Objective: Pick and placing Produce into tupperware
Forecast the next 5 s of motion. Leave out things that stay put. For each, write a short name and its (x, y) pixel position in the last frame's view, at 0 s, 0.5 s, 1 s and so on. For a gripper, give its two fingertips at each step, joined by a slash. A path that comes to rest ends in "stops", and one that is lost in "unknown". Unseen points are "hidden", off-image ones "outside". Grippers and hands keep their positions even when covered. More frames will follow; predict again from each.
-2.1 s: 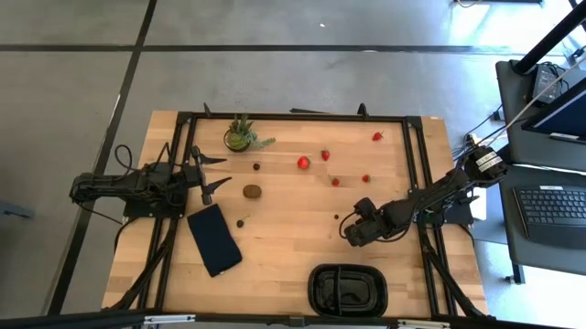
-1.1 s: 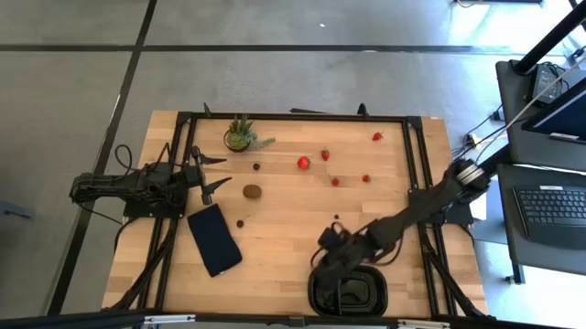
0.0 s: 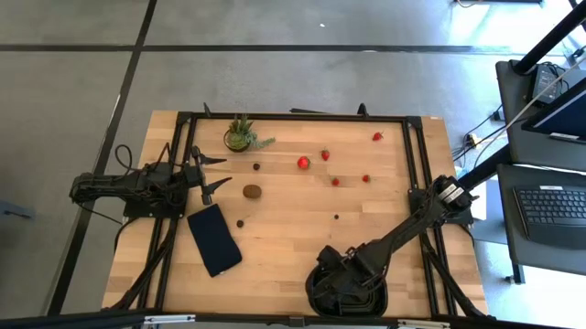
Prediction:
robot's right gripper: (328, 282)/(331, 278) (326, 284)/(333, 276) (326, 284)/(332, 276) (337, 243)/(344, 234) (337, 218)/(345, 212) (334, 217)/(342, 212) (330, 217)/(337, 212) (331, 221)/(339, 216) (332, 222)/(339, 217) (335, 220)/(337, 218) (327, 226)/(329, 223)

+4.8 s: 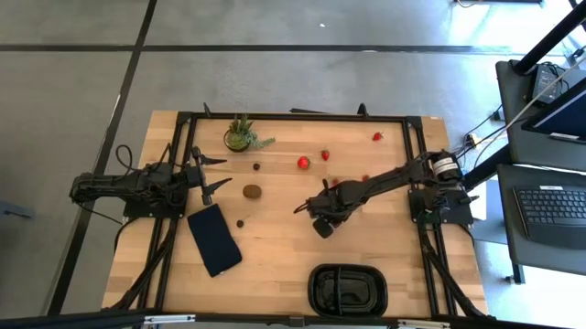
robot's right gripper: (333, 222)/(335, 220) (320, 247)/(323, 244) (322, 279)/(324, 276) (322, 282)/(325, 279) (322, 283)/(325, 278) (321, 286)/(328, 278) (318, 259)/(324, 248) (314, 220)/(318, 208) (321, 202)/(324, 191) (335, 186)/(338, 177) (336, 186)/(339, 176)

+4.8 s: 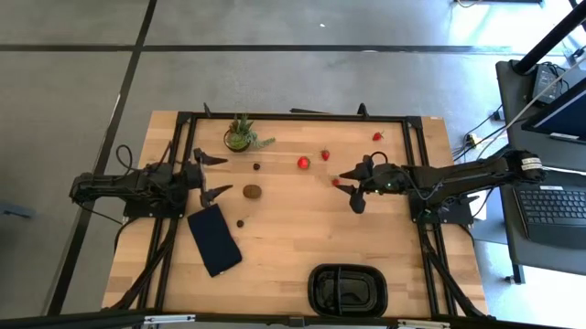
robot's left gripper: (228, 161)/(232, 185) (228, 160)/(231, 182) (229, 169)/(226, 193) (236, 180)/(231, 206) (242, 195)/(239, 220) (236, 207)/(241, 229) (233, 211)/(245, 228) stops

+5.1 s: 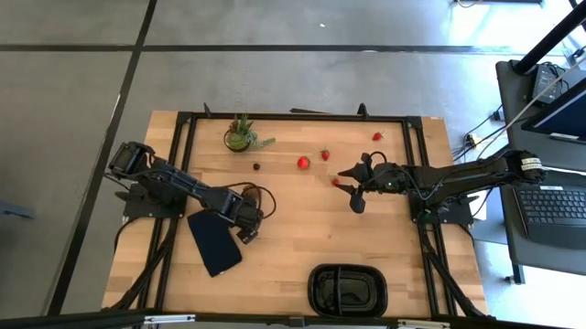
dark cherry with stem: hidden hidden hidden hidden hidden hidden hidden hidden hidden (321, 261) (325, 273)
robot's left gripper: (236, 216)/(246, 229) (235, 216)/(245, 227) (236, 217)/(244, 227) (237, 218)/(243, 226) (238, 220)/(241, 225) (238, 220)/(241, 225) (238, 221)/(241, 226) (264, 228)/(265, 233) (304, 237)/(303, 243) (324, 259)/(322, 265) (326, 271)/(324, 277)

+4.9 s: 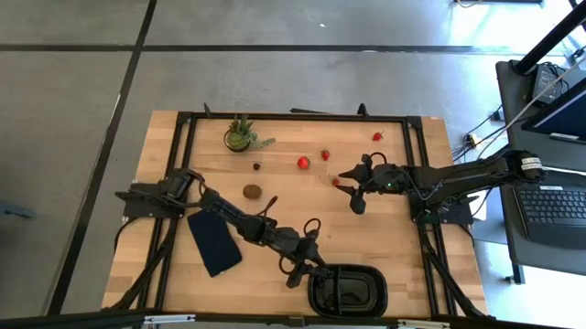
robot's left gripper: (327, 269)/(325, 275) (325, 275)/(322, 283) (323, 268)/(321, 274) (297, 200)/(297, 205) (275, 144)/(276, 148) (258, 128)/(264, 141) (256, 128)/(264, 143) (255, 140)/(263, 154) (255, 154)/(261, 168) stops

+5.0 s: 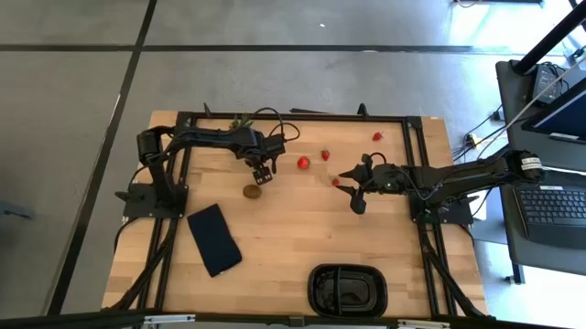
robot's left gripper: (254, 156)/(260, 171) (252, 161)/(258, 175) (254, 159)/(260, 173) (254, 162)/(261, 175) (253, 164)/(259, 175) (252, 166)/(257, 175) (252, 167)/(255, 174) (252, 168)/(255, 173) (254, 168)/(256, 172) (267, 177)/(268, 182) (303, 229)/(301, 235)

